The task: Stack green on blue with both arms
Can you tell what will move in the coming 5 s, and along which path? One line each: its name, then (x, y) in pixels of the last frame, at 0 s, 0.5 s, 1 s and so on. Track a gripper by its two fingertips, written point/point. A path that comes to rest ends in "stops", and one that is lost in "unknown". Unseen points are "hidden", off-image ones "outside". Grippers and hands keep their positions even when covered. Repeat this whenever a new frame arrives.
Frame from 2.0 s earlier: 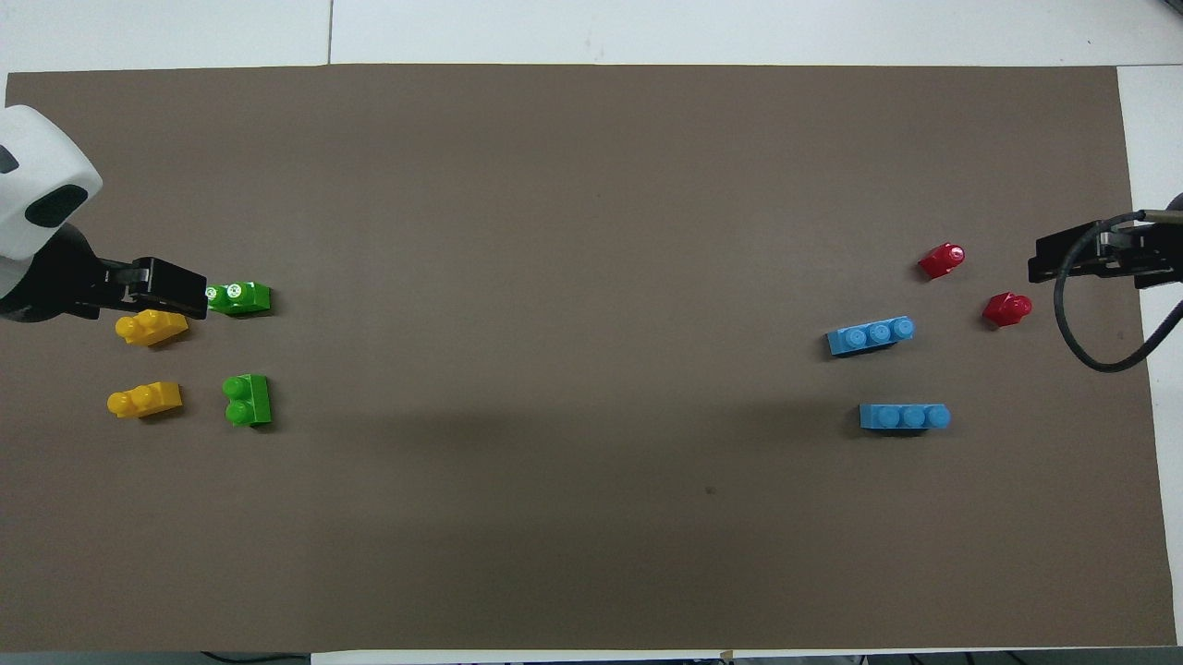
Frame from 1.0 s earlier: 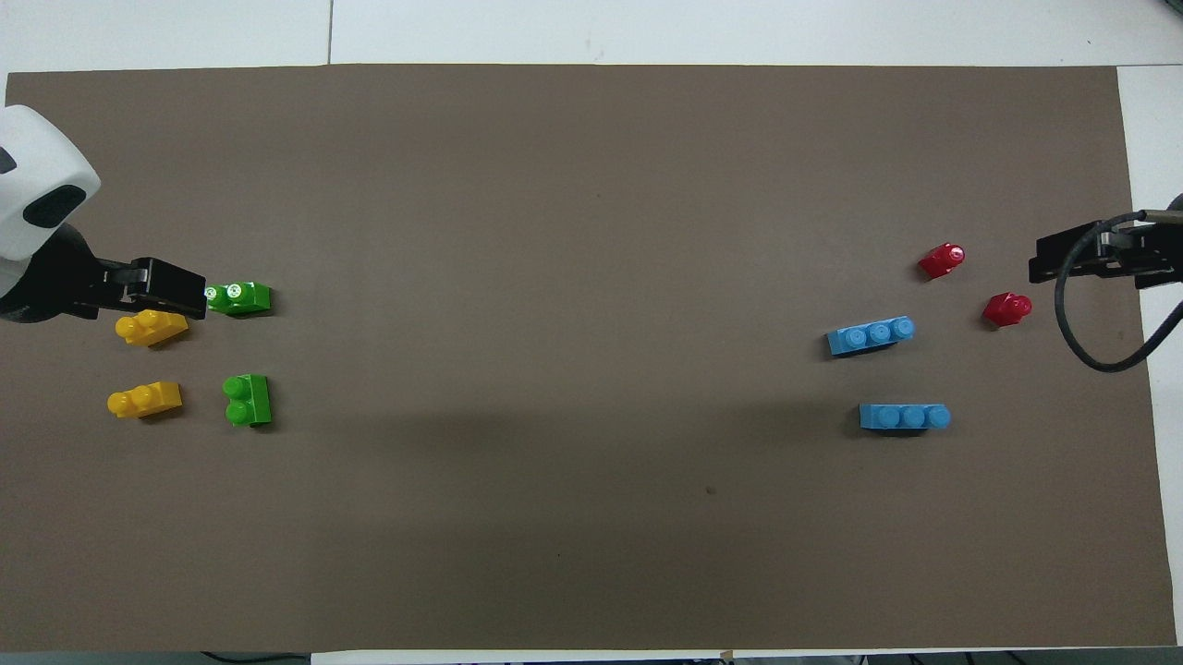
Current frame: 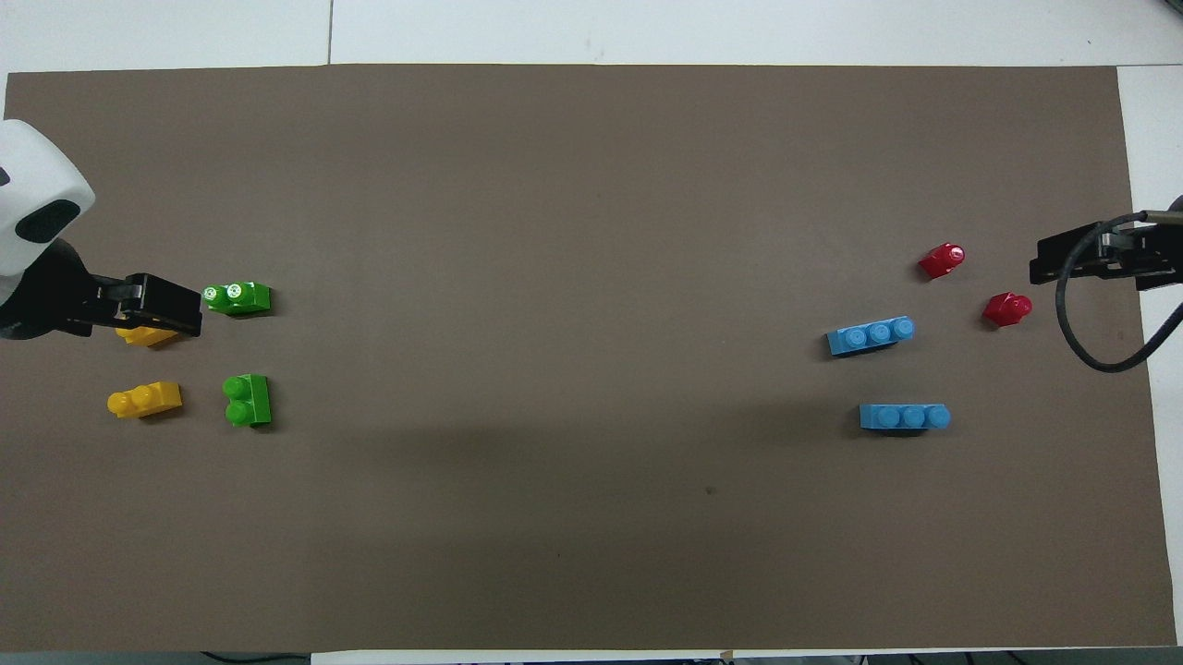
robot's left gripper: (184, 320)/(80, 321) (149, 337)/(44, 345) (165, 357)/(67, 367) (163, 379)/(66, 391) (188, 398)/(98, 410) (195, 376)/(107, 388) (213, 392)/(131, 404) (225, 376)/(146, 390) (247, 368)/(173, 382) (258, 373)/(187, 387) (269, 386)/(201, 397)
robot's right gripper: (1138, 277)/(1038, 271) (1140, 287)/(1040, 265) (1060, 321)/(1003, 243) (1021, 332)/(984, 252) (984, 338)/(949, 266) (961, 345)/(930, 277) (931, 356)/(902, 293) (925, 360)/(897, 299) (911, 368)/(886, 308) (908, 367)/(884, 308) (894, 351)/(882, 322)

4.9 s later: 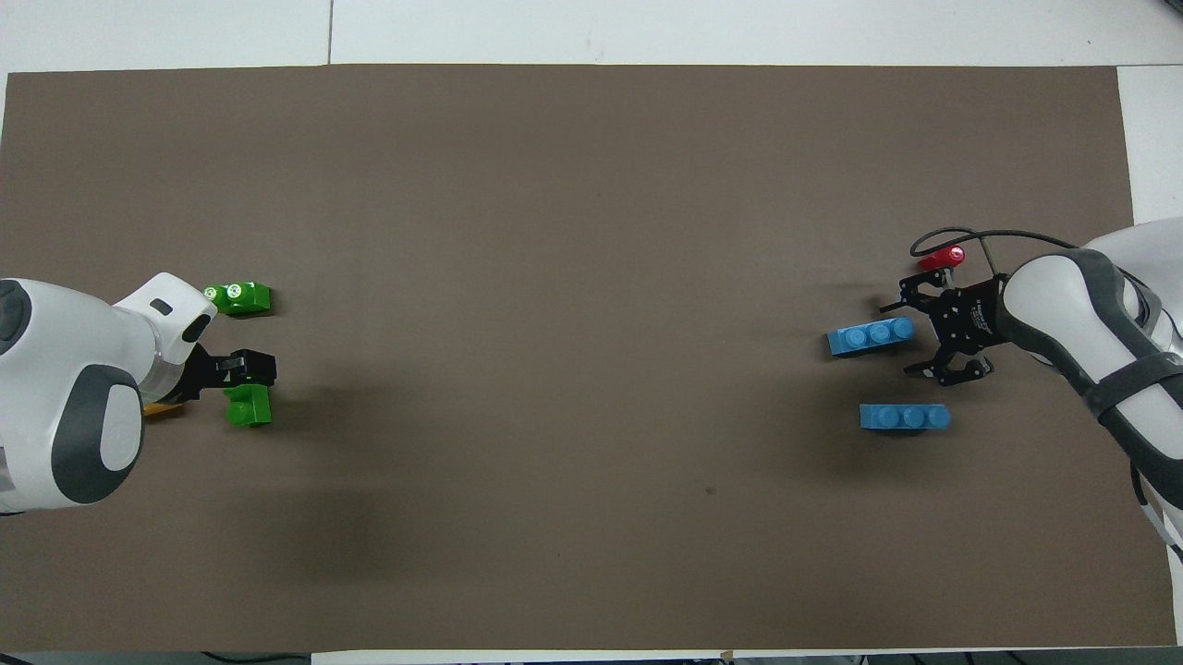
green toy brick: (246, 399) (246, 399) (246, 399) (237, 390) (211, 369) (234, 348) (263, 343) (360, 325) (480, 318) (548, 326) (549, 327)
long blue toy brick: (871, 336) (855, 338) (768, 283) (677, 283) (588, 296) (570, 324) stops
robot's left gripper: (267, 381)/(198, 392) (267, 391)/(204, 401) (254, 396)/(228, 400) (239, 379)/(214, 384) (211, 352)/(184, 362) (234, 329)/(210, 347) (289, 320)/(275, 346) (376, 301)/(377, 330) (492, 309)/(498, 335) (544, 318)/(550, 342) (543, 311)/(549, 335)
robot's right gripper: (899, 357)/(883, 317) (880, 337)/(869, 316) (806, 288)/(800, 264) (682, 296)/(679, 270) (615, 314)/(616, 289) (599, 333)/(600, 309) (595, 343)/(594, 320) stops

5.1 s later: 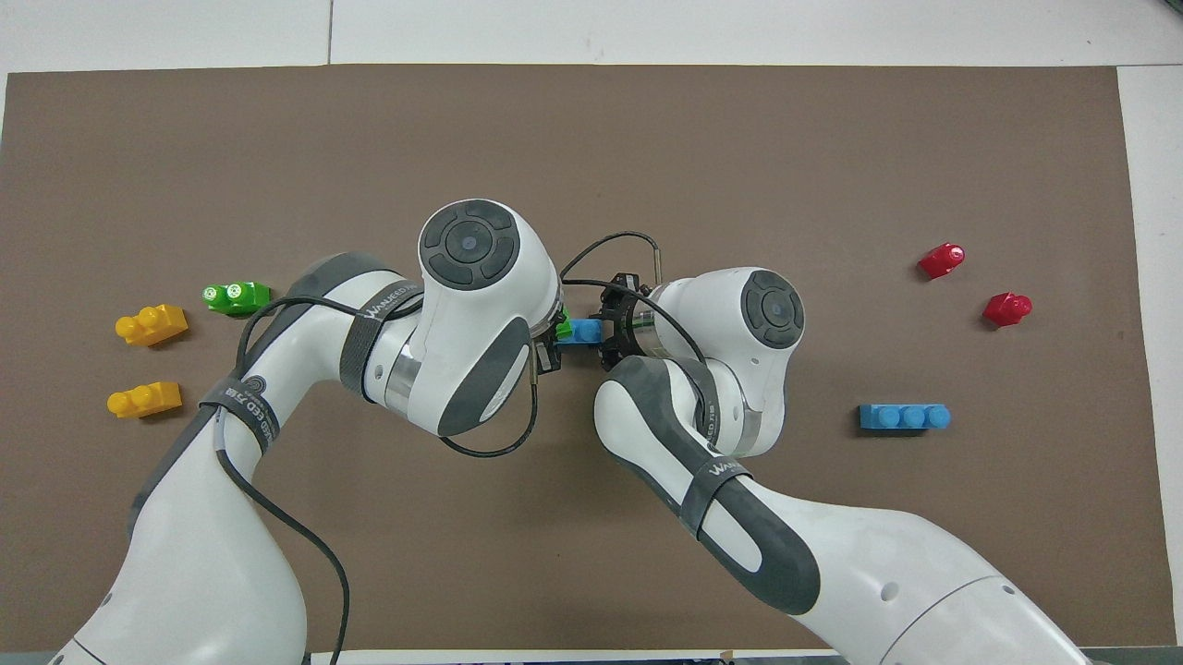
robot's left gripper: (541, 311)/(547, 335) (547, 310)/(553, 334) (551, 311)/(555, 336) (552, 314)/(555, 339) (550, 315)/(553, 352) (538, 302)/(539, 369) (455, 283)/(450, 360) (343, 296)/(308, 376) (242, 316)/(170, 383) (157, 323)/(63, 364) (152, 328)/(56, 360)
robot's right gripper: (595, 343)/(594, 319) (595, 342)/(595, 319) (596, 342)/(596, 319) (596, 342)/(596, 319) (596, 342)/(596, 319) (597, 342)/(597, 318) (607, 344)/(611, 302) (623, 334)/(630, 271) (673, 288)/(673, 219) (791, 274)/(753, 216) (912, 265)/(843, 235)

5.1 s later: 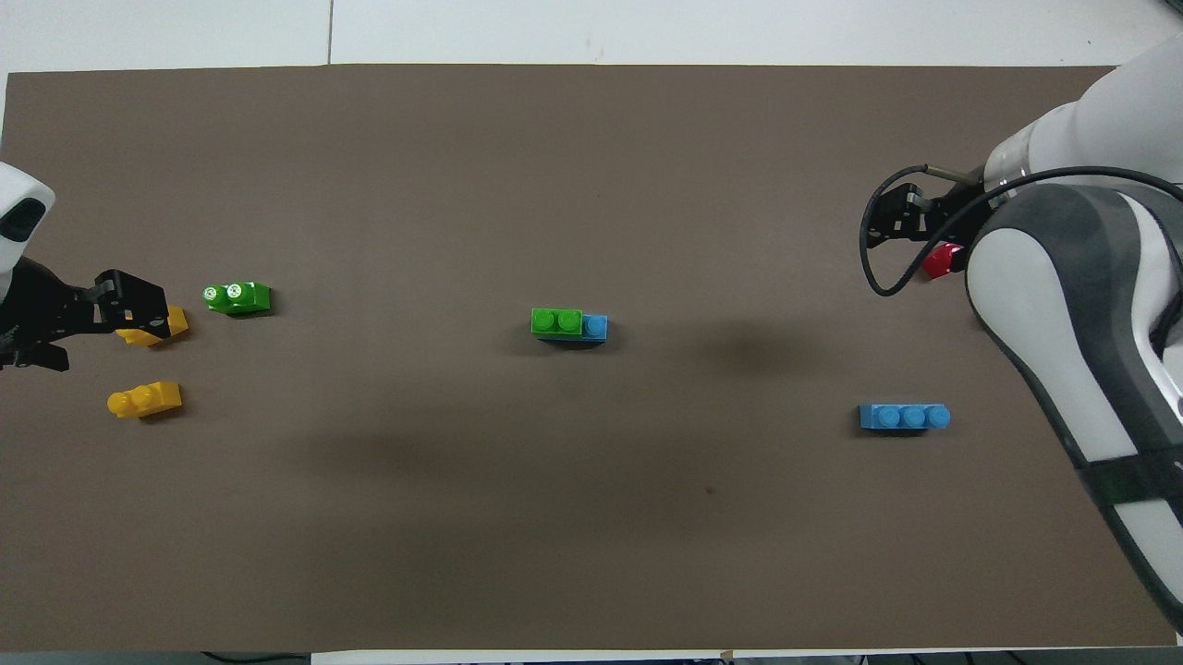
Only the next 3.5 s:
robot's left gripper: (151, 325)/(55, 356) (155, 332)/(58, 342) (179, 333)/(83, 338) (182, 331)/(85, 336) (181, 331)/(84, 336) (191, 330)/(94, 333) (183, 318)/(83, 321) (175, 314)/(72, 316)
robot's right gripper: (942, 261)/(866, 238) (1033, 281)/(942, 271) (1063, 299)/(966, 293) (1066, 299)/(969, 294) (1076, 299)/(978, 293) stops

